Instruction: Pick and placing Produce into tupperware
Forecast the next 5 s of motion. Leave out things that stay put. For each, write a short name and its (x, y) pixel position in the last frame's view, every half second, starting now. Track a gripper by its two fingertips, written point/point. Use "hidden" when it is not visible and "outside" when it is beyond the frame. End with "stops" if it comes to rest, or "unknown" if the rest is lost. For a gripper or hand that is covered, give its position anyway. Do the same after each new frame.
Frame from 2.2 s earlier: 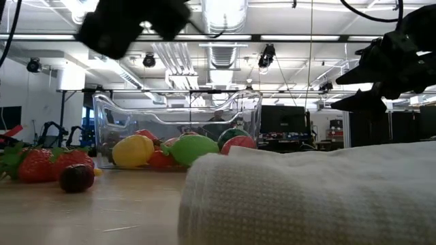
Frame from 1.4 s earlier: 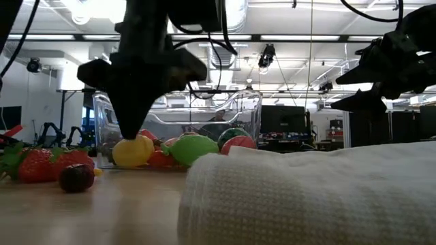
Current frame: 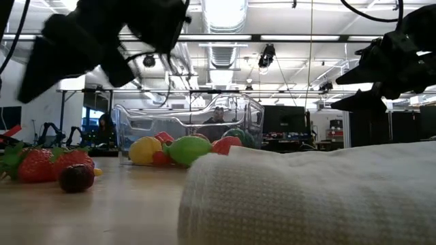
robot's left gripper: (23, 100)/(20, 101) (41, 132)/(27, 134) (23, 139)/(4, 142) (11, 147)/outside (1, 162)/outside outside outside (70, 109)/(69, 106) (183, 75)/(186, 73) (166, 88)/(181, 77) (75, 74)/(51, 54)

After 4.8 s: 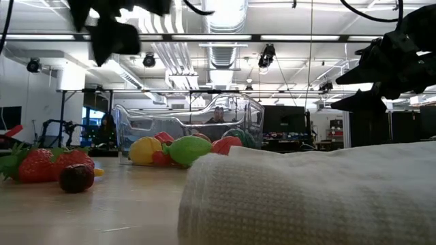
red toy strawberry: (7, 163) (7, 163) (7, 163) (9, 163) (8, 166) (16, 143) (62, 56) (135, 88) (175, 120) (171, 139) (171, 139)
robot's left gripper: (102, 65)/(86, 35) (57, 95)/(33, 82) (38, 134)/(8, 131) (28, 154)/outside (26, 164)/outside (9, 164)/outside (96, 40)/(94, 33) (160, 83)/(166, 82) (169, 104)/(180, 104) (155, 58)/(151, 37) (141, 103)/(127, 92)

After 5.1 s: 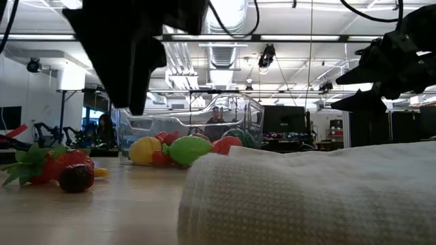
red toy strawberry: (35, 166) (35, 166) (34, 166) (24, 166) (10, 167) stops
red toy strawberry: (72, 165) (72, 165) (69, 166) (54, 167) (51, 167) stops
small yellow toy banana: (91, 173) (91, 173) (91, 173) (91, 173) hidden (124, 105) (186, 59) (197, 89) (200, 137) stops
robot's left gripper: (138, 114)/(125, 107) (111, 145)/(100, 150) (109, 164)/(102, 170) (105, 174)/(96, 181) (96, 179)/(94, 180) (113, 153)/(113, 153) (218, 28)/(218, 28) (205, 78)/(208, 77) (203, 65)/(212, 54) (69, 64)/(51, 36) outside

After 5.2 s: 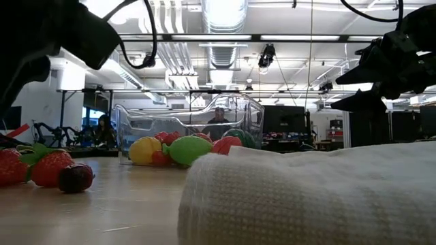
red toy strawberry: (9, 167) (9, 167) (9, 167) (10, 167) (25, 154) (105, 99) (182, 96) (175, 129) (173, 135) stops
red toy strawberry: (50, 167) (50, 167) (50, 167) (50, 167) (57, 167) (84, 164) (91, 165) stops
robot's left gripper: outside outside outside outside (9, 178)/(8, 182) (127, 93)/(136, 88) (182, 102)/(191, 100) (182, 98)/(198, 85) (97, 106)/(140, 86) (75, 144)/(132, 128) (57, 167)/(112, 158)

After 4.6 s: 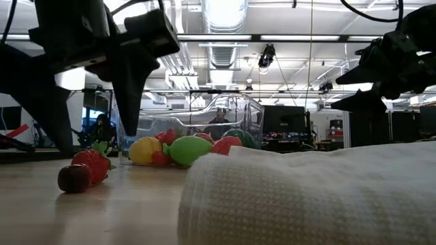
red toy strawberry: (91, 165) (90, 166) (90, 167) (98, 167) (105, 167) (105, 167) (105, 167) (106, 167) (108, 165) (110, 163) (113, 143)
dark red toy cherry: (75, 178) (75, 178) (75, 178) (74, 179) (71, 179) (71, 179) (71, 179) (71, 179) (65, 179) (69, 182) (74, 184)
robot's left gripper: (72, 150)/(130, 135) (59, 168)/(109, 160) (67, 169)/(98, 164) (88, 160)/(112, 155) (109, 124)/(130, 117) (104, 119)/(103, 113) (108, 129)/(78, 128) (114, 149)/(86, 155) (122, 161)/(97, 169) (122, 169)/(102, 178) (121, 162)/(107, 167)

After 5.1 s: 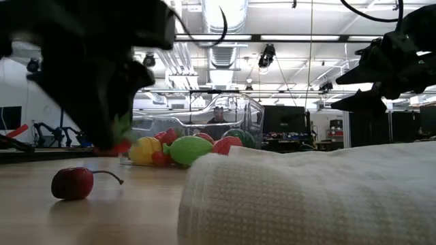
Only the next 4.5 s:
red toy strawberry: (114, 136) (193, 78) (202, 91) (188, 129) (185, 137) stops
robot's left gripper: (126, 148)/(112, 151) (196, 84)/(194, 84) (201, 96)/(207, 97) (198, 97)/(214, 95) (168, 79)/(170, 48) (81, 125)/(115, 103) (57, 160)/(91, 147) (60, 184)/(89, 175) (58, 194)/(77, 191) (68, 195)/(85, 193)

